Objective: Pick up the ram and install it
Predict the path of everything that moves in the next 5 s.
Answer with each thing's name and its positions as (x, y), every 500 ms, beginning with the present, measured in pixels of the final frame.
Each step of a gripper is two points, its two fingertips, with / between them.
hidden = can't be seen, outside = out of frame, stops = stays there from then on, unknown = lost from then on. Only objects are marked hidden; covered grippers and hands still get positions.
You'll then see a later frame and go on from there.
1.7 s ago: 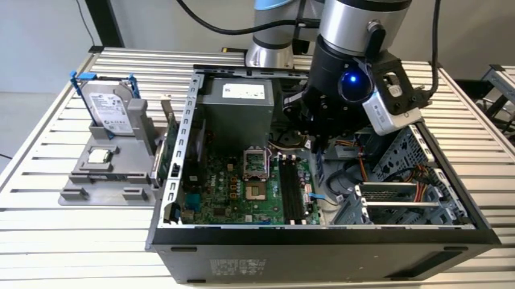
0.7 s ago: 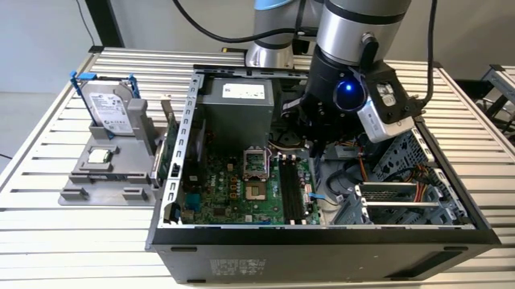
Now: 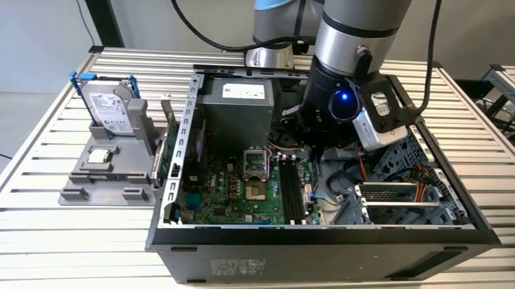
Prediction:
RAM stick: (315, 166) (315, 169) (315, 171) (313, 172) (311, 174) (310, 175) (308, 176) (307, 179) (306, 181) stops
gripper: (313, 158)/(313, 158) (313, 161)/(313, 161) (313, 164)/(313, 164) (312, 167)/(312, 167) (311, 169)/(311, 169) (308, 167)/(308, 167) (307, 169)/(307, 169) (306, 172)/(306, 172) (305, 175)/(305, 175) (304, 178)/(304, 178) (304, 180)/(304, 180)

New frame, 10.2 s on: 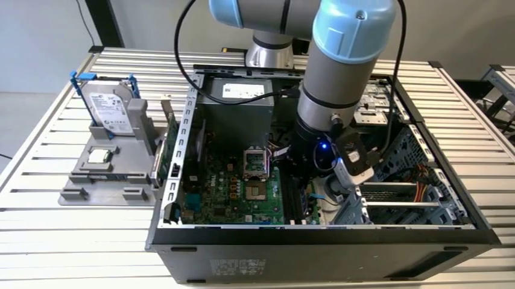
gripper: (301, 185)/(301, 185) (300, 185)/(300, 185) (300, 185)/(300, 185) (300, 186)/(300, 186) (300, 186)/(300, 186) (300, 186)/(300, 186) (299, 187)/(299, 187) (299, 187)/(299, 187) (322, 184)/(278, 183) (323, 181)/(279, 181) (326, 175)/(280, 174)

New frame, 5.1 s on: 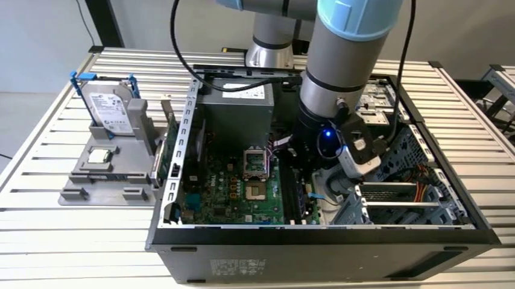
gripper: (327, 173)/(281, 173) (328, 172)/(281, 171) (303, 176)/(303, 176) stops

